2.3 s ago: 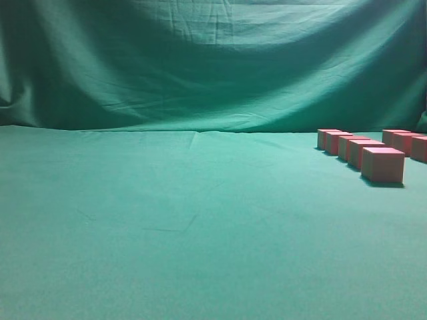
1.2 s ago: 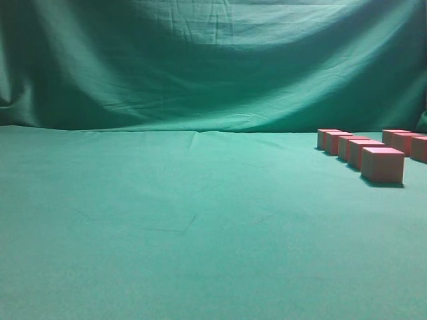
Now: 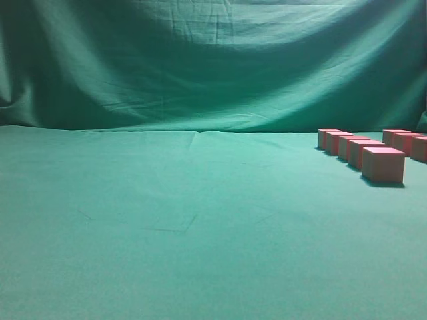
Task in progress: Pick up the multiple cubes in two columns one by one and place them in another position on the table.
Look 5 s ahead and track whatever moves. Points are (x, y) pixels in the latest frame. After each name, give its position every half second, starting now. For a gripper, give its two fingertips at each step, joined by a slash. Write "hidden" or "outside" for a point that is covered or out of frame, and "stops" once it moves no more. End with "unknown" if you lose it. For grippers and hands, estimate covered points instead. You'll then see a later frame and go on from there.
pink cube: (382, 165) (382, 165) (382, 165) (382, 165) (382, 165) (382, 165) (381, 164) (334, 140) (279, 112) (255, 132) (255, 139)
black robot gripper: outside outside outside outside (346, 137)/(424, 130) (337, 171)/(416, 165) (358, 178)/(404, 174) (319, 154)/(351, 149) (268, 126)/(292, 119) (246, 146)/(266, 138) (246, 152)/(266, 145)

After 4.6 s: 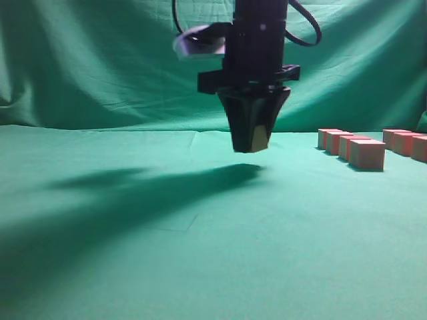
pink cube: (252, 138) (256, 140) (257, 146) (258, 151) (261, 151) (264, 151) stops
black robot gripper: (242, 151)/(262, 144) (247, 153)/(266, 146) (249, 159)/(268, 152) (250, 163)/(269, 157) (252, 164)/(272, 158) (254, 164)/(275, 159) outside outside outside outside outside

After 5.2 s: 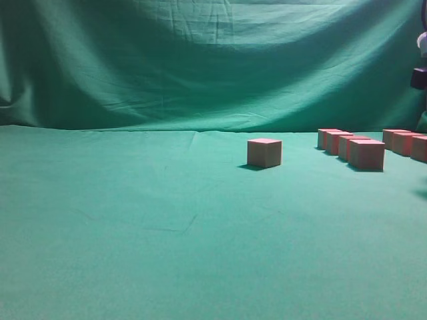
pink cube: hidden hidden hidden hidden (204, 84) (210, 101) (218, 123) (218, 137) (229, 137) (223, 138) (222, 149)
black robot gripper: outside outside outside outside (194, 95)/(209, 91) (201, 112)/(216, 108) (210, 134)/(223, 129) (210, 147)/(223, 143) (222, 148)/(234, 143) (215, 148)/(228, 143) (215, 159)/(228, 155)

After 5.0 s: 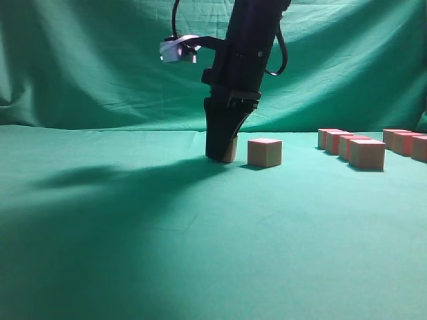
pink cube: (366, 154) (366, 154) (366, 154) (366, 154) (366, 154) (366, 154) (366, 154) (366, 154) (366, 154) (344, 103) (296, 94)
black robot gripper: (215, 159)/(228, 155) (210, 122)/(229, 118) (206, 85)/(230, 82) (202, 55)/(231, 53) outside outside (370, 115)/(423, 114) (340, 137)/(401, 138) (348, 153)/(388, 153) (328, 106)/(360, 100) (281, 97)/(312, 90)

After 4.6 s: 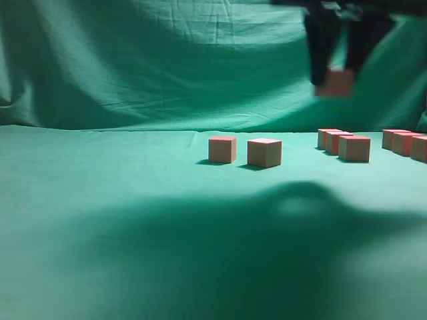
pink cube: (334, 83) (282, 99) (229, 115) (177, 131) (181, 145) (183, 149) stops
black robot gripper: (318, 85)/(350, 77) (266, 102)/(297, 96) (215, 118)/(244, 114) (163, 135)/(192, 132) (167, 149)/(195, 145) (168, 153)/(197, 148) (160, 154)/(199, 147) (160, 152)/(199, 144) (143, 104)/(181, 99) outside outside

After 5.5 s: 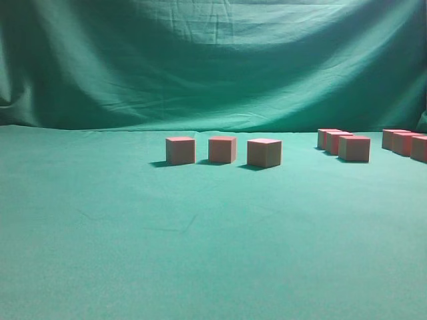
pink cube: hidden hidden hidden hidden hidden hidden (340, 38) (217, 56) (147, 113) (145, 146) (145, 155)
black robot gripper: outside (426, 115)/(426, 112) (423, 145)/(426, 143) (423, 162)/(426, 161) (426, 160)/(426, 160) outside (323, 47)/(360, 47) (198, 64)/(237, 69) (128, 122)/(166, 125) (127, 155)/(163, 154) (129, 165)/(163, 162)

